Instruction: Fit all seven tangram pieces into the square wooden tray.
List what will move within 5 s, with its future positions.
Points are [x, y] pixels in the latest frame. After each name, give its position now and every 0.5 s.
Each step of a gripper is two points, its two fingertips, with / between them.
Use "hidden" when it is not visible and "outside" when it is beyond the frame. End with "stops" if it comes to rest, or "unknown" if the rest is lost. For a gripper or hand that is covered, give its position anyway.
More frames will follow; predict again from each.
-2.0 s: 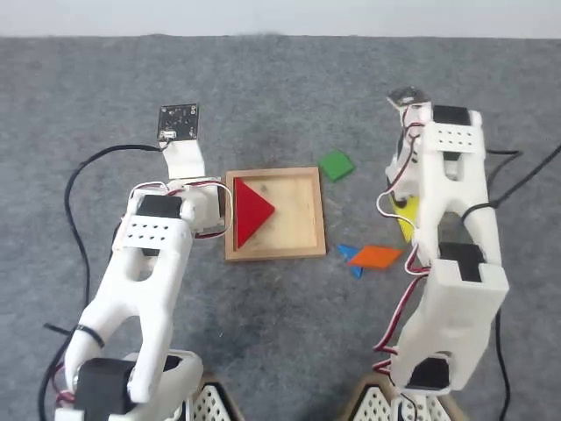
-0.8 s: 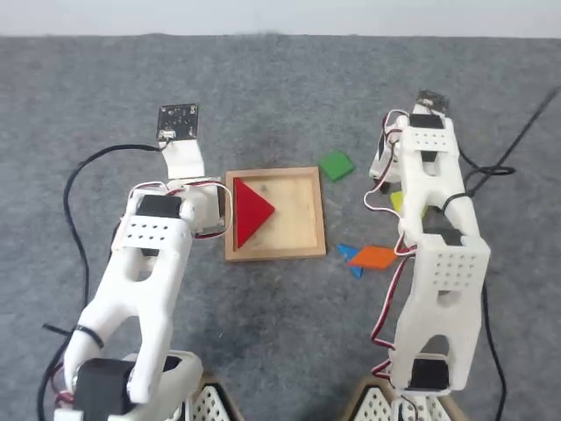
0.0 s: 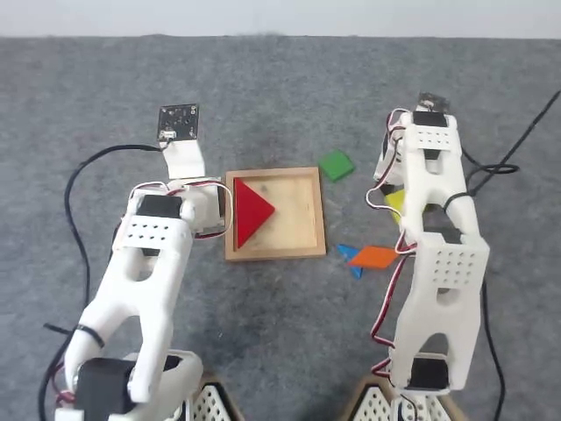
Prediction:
large yellow triangle: [406, 206] [405, 208] [402, 214] [400, 221] [398, 225] [398, 225] [397, 227] [396, 230] [395, 233] stops
orange parallelogram: [375, 257] [375, 257] [374, 258] [373, 260] [373, 261] [373, 261] [371, 261] [369, 262] [366, 263] stops
right gripper: [387, 194]/[433, 208] [388, 196]/[433, 208] [382, 206]/[429, 212] [376, 216]/[425, 215] [371, 226]/[421, 218] [368, 233]/[419, 219] [368, 233]/[417, 220] [368, 234]/[414, 222] stops

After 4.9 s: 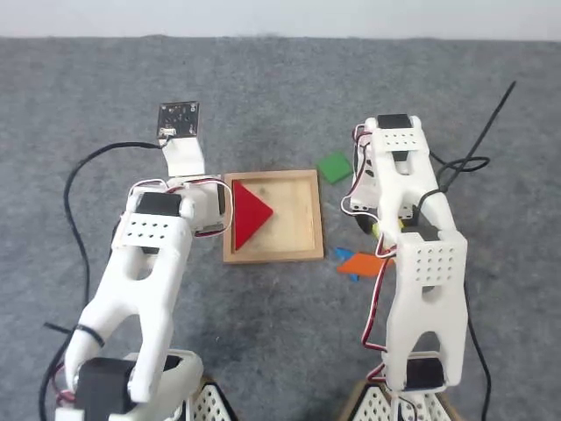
left gripper: [200, 221]/[186, 221] [200, 221]/[186, 221] [200, 221]/[186, 221] [200, 221]/[186, 221] [198, 222]/[184, 222] [191, 228]/[177, 228] [184, 239]/[170, 239] stops
right gripper: [367, 233]/[410, 224] [368, 234]/[411, 224] [367, 231]/[410, 223] [367, 215]/[408, 219] [385, 211]/[425, 217] [384, 216]/[423, 217] [382, 219]/[421, 217] [370, 225]/[409, 223] [371, 232]/[412, 230] stops

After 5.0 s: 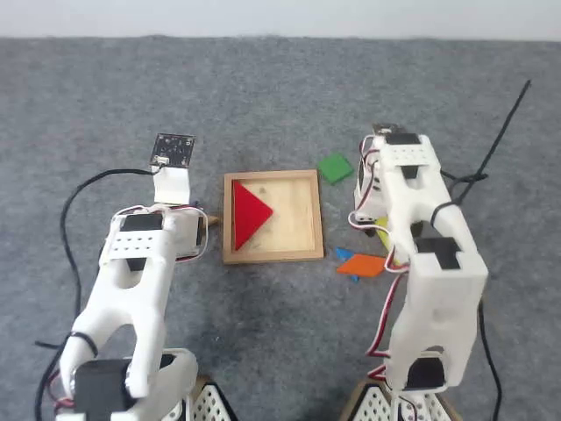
large yellow triangle: [397, 234] [396, 234] [398, 235] [386, 210] [308, 188] [279, 187] [275, 180] [277, 182] [278, 190] [277, 194] [274, 193]
orange parallelogram: [364, 265] [363, 266] [365, 271] [368, 275] [368, 276] [368, 276] [368, 276] [368, 276] hidden hidden hidden
left gripper: [183, 242]/[169, 240] [183, 242]/[169, 240] [183, 242]/[169, 240] [183, 242]/[169, 240] [165, 249]/[151, 249] [159, 252]/[145, 252] stops
right gripper: [370, 235]/[414, 230] [375, 234]/[406, 228] [385, 233]/[405, 232] [376, 211]/[392, 206] [305, 194]/[308, 182] [281, 194]/[277, 180] [277, 187]/[273, 173] [279, 190]/[275, 174] [289, 207]/[278, 179] [300, 211]/[290, 177] [313, 196]/[316, 167]

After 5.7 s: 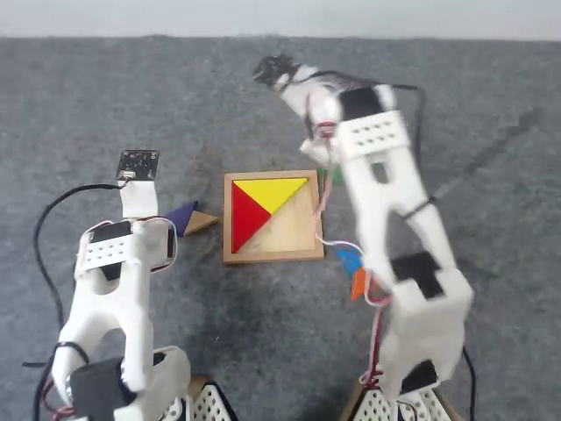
purple triangle: [177, 218] [177, 218] [177, 218] [177, 218] [177, 218] hidden hidden [167, 218] stops
left gripper: [159, 252]/[145, 252] [159, 252]/[145, 252] [159, 252]/[145, 252] [167, 243]/[152, 242] [176, 235]/[160, 232] [189, 233]/[168, 224] [202, 231]/[176, 216] [207, 225]/[178, 210] [209, 228]/[178, 212] [211, 235]/[179, 219] [210, 240]/[182, 224]
right gripper: [331, 175]/[353, 153] [354, 237]/[376, 214] [368, 288]/[389, 267] [360, 278]/[381, 259] [352, 268]/[373, 252] stops

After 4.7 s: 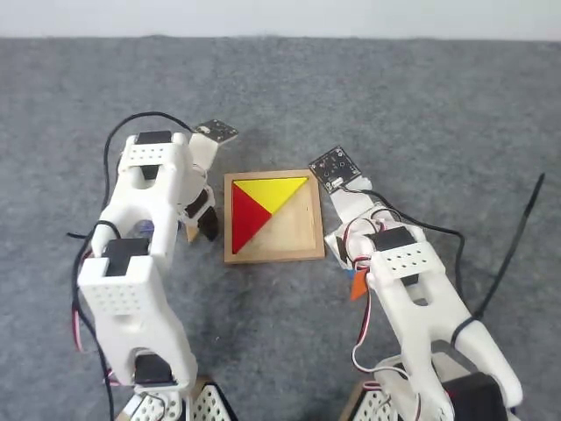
small tan triangle: [193, 227] [194, 232] [195, 236] [196, 237] [199, 228] [260, 237] [257, 246] [255, 253] stops
left gripper: [211, 239]/[180, 221] [209, 240]/[184, 226] [206, 242]/[188, 231] [207, 242]/[189, 232] [209, 232]/[192, 223] [270, 243]/[257, 230] [271, 251]/[258, 236] [274, 256]/[260, 239] [281, 247]/[267, 233] [277, 244]/[263, 231] [262, 247]/[248, 234]
right gripper: [352, 268]/[373, 252] [352, 268]/[373, 252] [352, 268]/[373, 252] [352, 268]/[373, 252] [360, 261]/[382, 247] [411, 246]/[436, 246] stops

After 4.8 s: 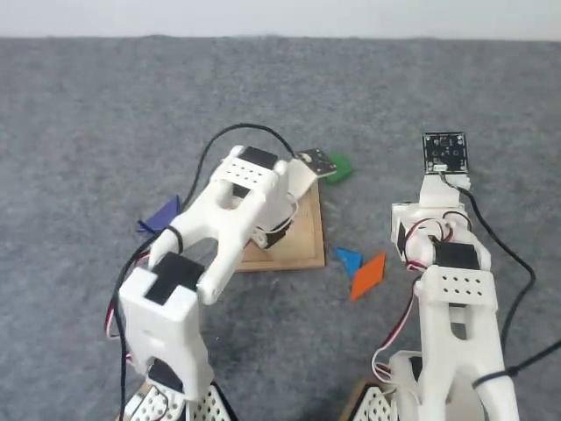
purple triangle: [164, 218] [164, 218] hidden [164, 218] [164, 218] [164, 218] [164, 218] [163, 213] [164, 208] [166, 205] [167, 203]
left gripper: [266, 247]/[252, 234] [257, 247]/[243, 234] [184, 215]/[165, 211] [160, 221]/[138, 215] [176, 226]/[150, 212] [182, 234]/[152, 214] [185, 235]/[154, 211] [182, 235]/[153, 206] [182, 225]/[154, 201] [183, 213]/[155, 195] [184, 205]/[156, 192]
right gripper: [408, 244]/[433, 244] [408, 244]/[433, 244] [374, 262]/[396, 251] [367, 265]/[389, 252] stops

